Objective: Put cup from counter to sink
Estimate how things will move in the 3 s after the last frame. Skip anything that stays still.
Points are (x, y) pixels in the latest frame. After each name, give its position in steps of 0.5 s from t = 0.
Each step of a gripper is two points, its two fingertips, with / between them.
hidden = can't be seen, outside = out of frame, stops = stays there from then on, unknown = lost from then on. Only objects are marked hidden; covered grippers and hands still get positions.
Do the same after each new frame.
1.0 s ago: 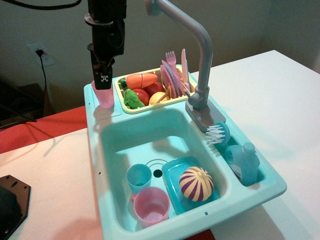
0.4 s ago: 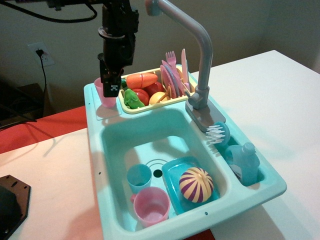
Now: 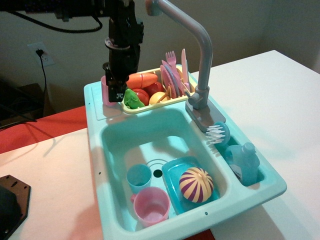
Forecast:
pink plastic tumbler: (110, 91) (112, 92) (113, 83) (131, 88) (152, 115) (154, 123) (149, 136)
black robot gripper: (116, 101)/(113, 87) (115, 103)/(113, 92) (115, 95)/(113, 83) (133, 100)/(130, 88) (155, 127)/(151, 116) (158, 134)/(154, 122) (156, 136)/(152, 121)

